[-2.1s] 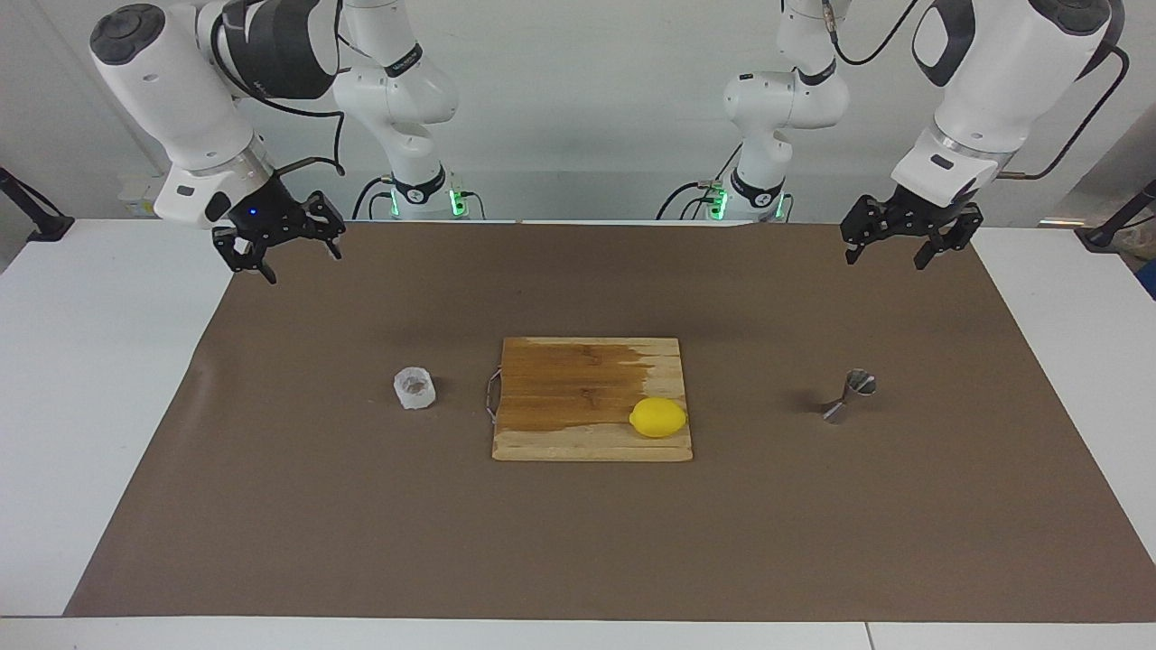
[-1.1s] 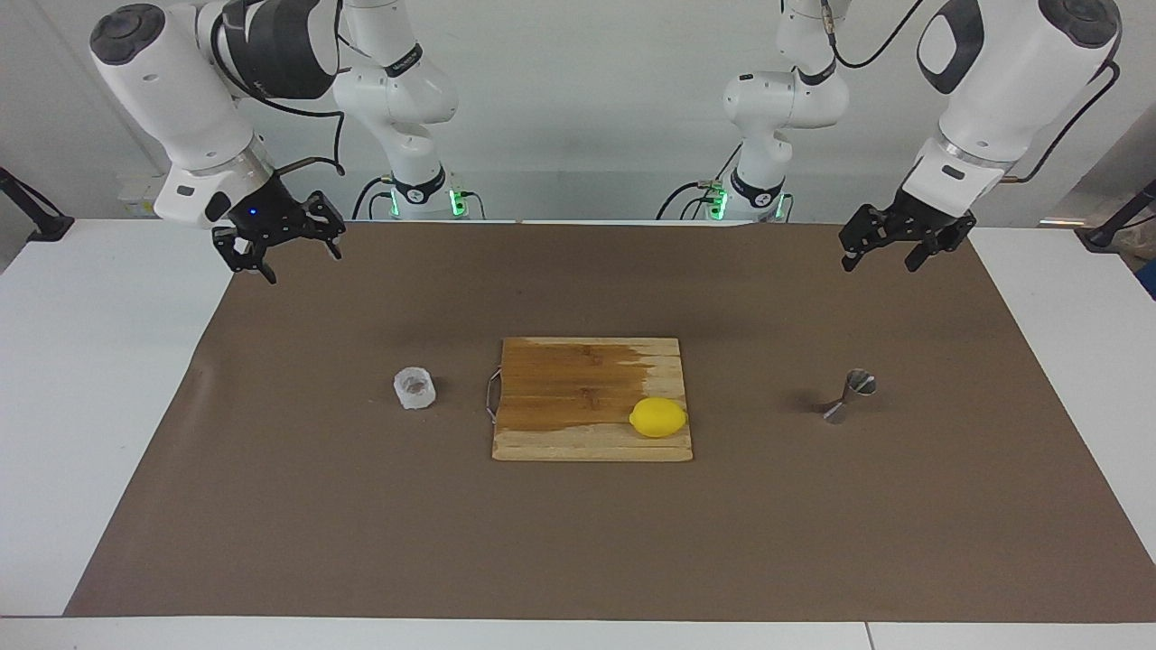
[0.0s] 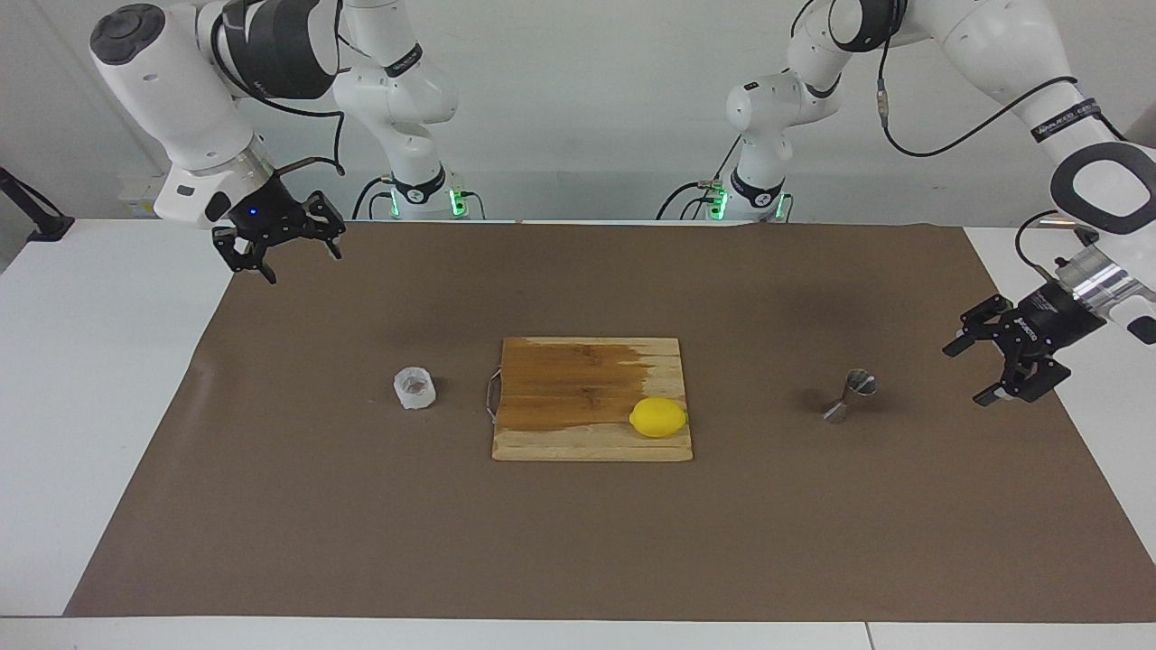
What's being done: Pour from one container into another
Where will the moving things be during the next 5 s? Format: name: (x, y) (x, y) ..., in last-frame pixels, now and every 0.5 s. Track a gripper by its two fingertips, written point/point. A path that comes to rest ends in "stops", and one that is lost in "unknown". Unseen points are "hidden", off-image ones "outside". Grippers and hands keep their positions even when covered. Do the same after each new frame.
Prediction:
metal jigger: (849, 395) (849, 395) (849, 395) (849, 395) (849, 395) (852, 394) (844, 393) (773, 397) (663, 397) (612, 396) (593, 391)
robot's left gripper: (980, 398)/(951, 354) (966, 427)/(931, 378) (911, 417)/(882, 372) (883, 414)/(851, 372) (862, 421)/(827, 381) (855, 416)/(838, 397) (863, 404)/(853, 395) (770, 418)/(760, 409) (653, 410)/(643, 401) (606, 412)/(598, 403) (593, 407)/(585, 398)
robot's right gripper: (275, 278)/(335, 256) (275, 278)/(335, 256) (275, 278)/(335, 256) (275, 278)/(335, 256) (275, 278)/(335, 256) (275, 278)/(335, 256) (275, 278)/(335, 256) (275, 278)/(335, 255) (274, 277)/(334, 255) (266, 273)/(326, 252) (250, 271)/(310, 252)

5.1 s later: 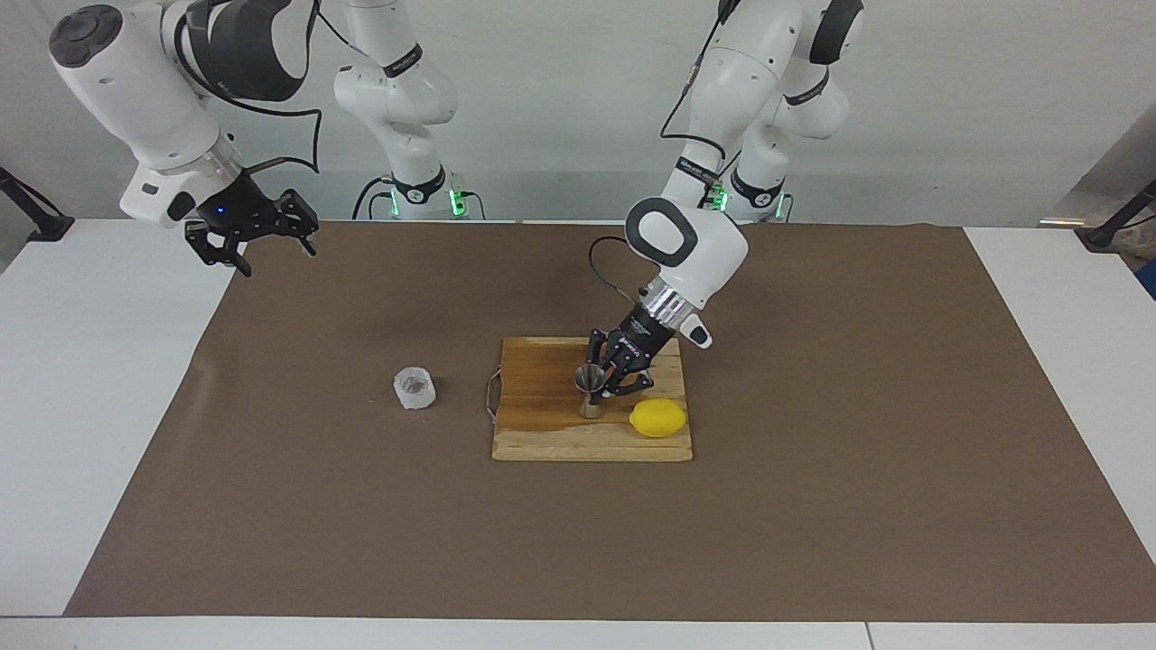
small clear cup: (414, 388) (414, 388) (414, 388) (414, 388) (414, 388) (414, 388) (414, 388) (414, 388) (415, 385) (421, 390) (477, 374)
robot's left gripper: (591, 405)/(582, 396) (607, 414)/(579, 385) (614, 403)/(579, 367) (632, 388)/(591, 353) (641, 383)/(606, 353) (679, 394)/(671, 367) (699, 391)/(712, 368) (766, 358)/(798, 340) (848, 310)/(898, 302) (866, 258)/(926, 259) (866, 253)/(928, 256)
robot's right gripper: (251, 271)/(310, 252) (251, 276)/(311, 254) (255, 290)/(308, 255) (288, 328)/(328, 284) (326, 374)/(353, 325) (366, 386)/(389, 339) (401, 400)/(415, 356) (412, 412)/(425, 370) (424, 409)/(432, 382) (430, 412)/(438, 389) (481, 399)/(488, 374)

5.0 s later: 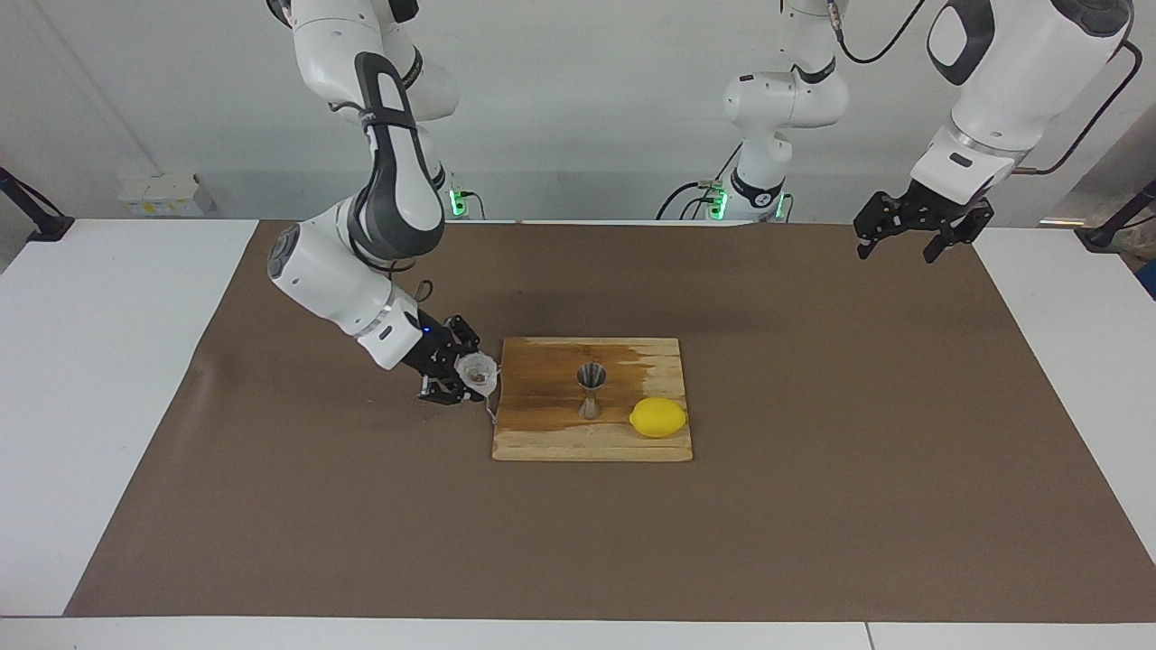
small clear cup: (477, 374) (529, 358) (549, 354) (559, 354) (562, 356) (563, 357) (564, 359) (567, 359) (568, 361) (570, 359) (520, 375)
robot's right gripper: (481, 399)/(488, 374) (525, 384)/(531, 359) (539, 380)/(545, 357) (550, 379)/(555, 358) (549, 385)/(554, 364) (559, 382)/(561, 363) (557, 385)/(557, 365) (565, 383)/(565, 365) (564, 387)/(564, 369) (565, 385)/(569, 365) (520, 403)/(528, 380)

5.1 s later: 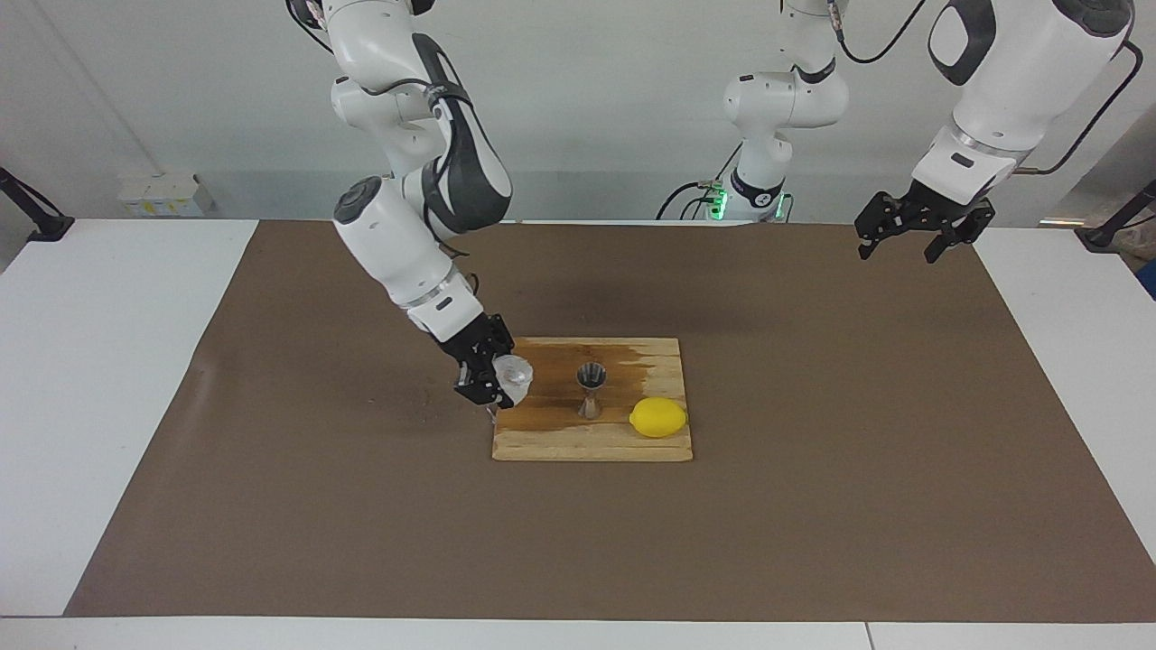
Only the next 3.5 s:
small clear cup: (511, 377) (443, 383) (423, 376) (411, 388) stops
robot's right gripper: (510, 406)/(518, 382) (449, 407)/(459, 386) (428, 400)/(436, 379) (408, 407)/(427, 368) (389, 398)/(411, 360) (380, 385)/(410, 343) (353, 329)/(399, 297) (309, 266)/(366, 256)

